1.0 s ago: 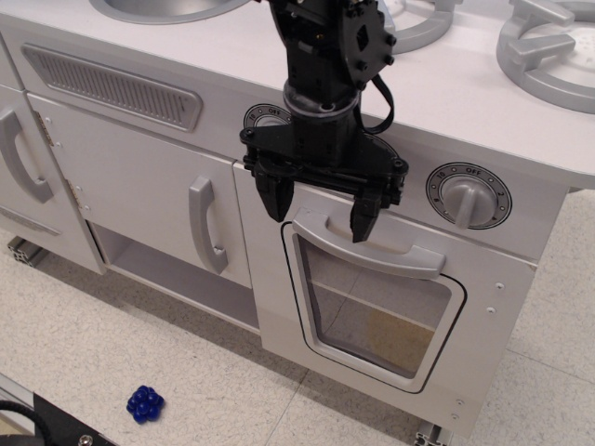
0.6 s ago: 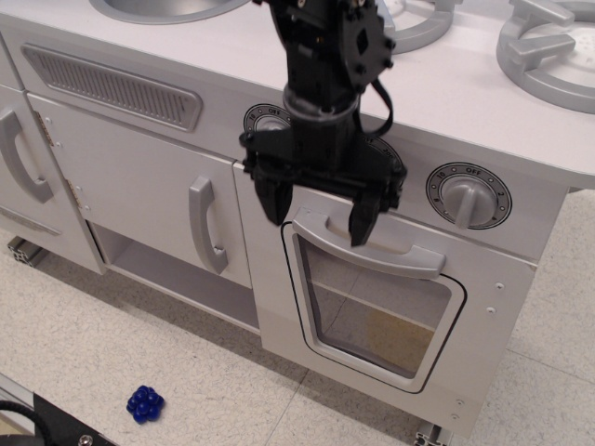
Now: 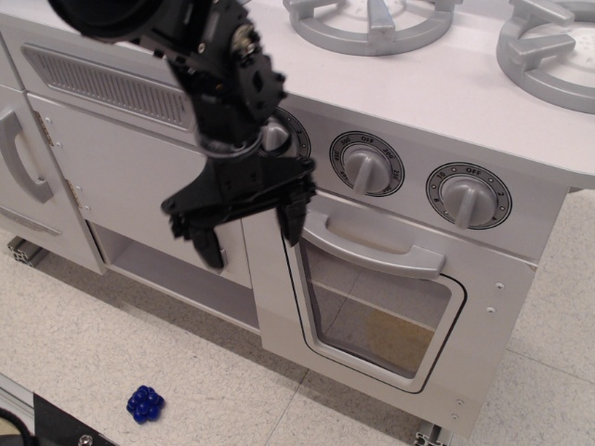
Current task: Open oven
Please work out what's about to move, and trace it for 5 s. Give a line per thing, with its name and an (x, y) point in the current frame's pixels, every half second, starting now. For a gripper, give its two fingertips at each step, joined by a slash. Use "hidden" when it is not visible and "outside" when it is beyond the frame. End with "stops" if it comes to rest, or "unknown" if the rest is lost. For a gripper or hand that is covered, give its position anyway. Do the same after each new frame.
white oven door with window: (374, 301) (374, 301) (374, 301) (374, 301) (374, 301) (367, 326) (361, 355) (361, 361) (361, 361) (361, 361) (394, 388)
black two-finger gripper: (218, 269)/(293, 244) (232, 283)/(296, 245) (261, 278)/(321, 238) (285, 276)/(342, 234) (290, 282)/(345, 237) (261, 312)/(327, 276) (210, 326)/(294, 312) (201, 260)/(286, 262) (204, 247)/(277, 246) (200, 295)/(274, 286) (234, 359)/(313, 345)

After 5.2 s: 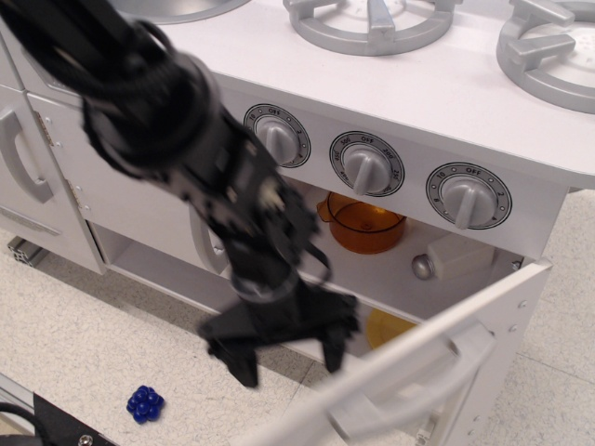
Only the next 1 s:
white oven door with window: (411, 401) (457, 401) (504, 401)

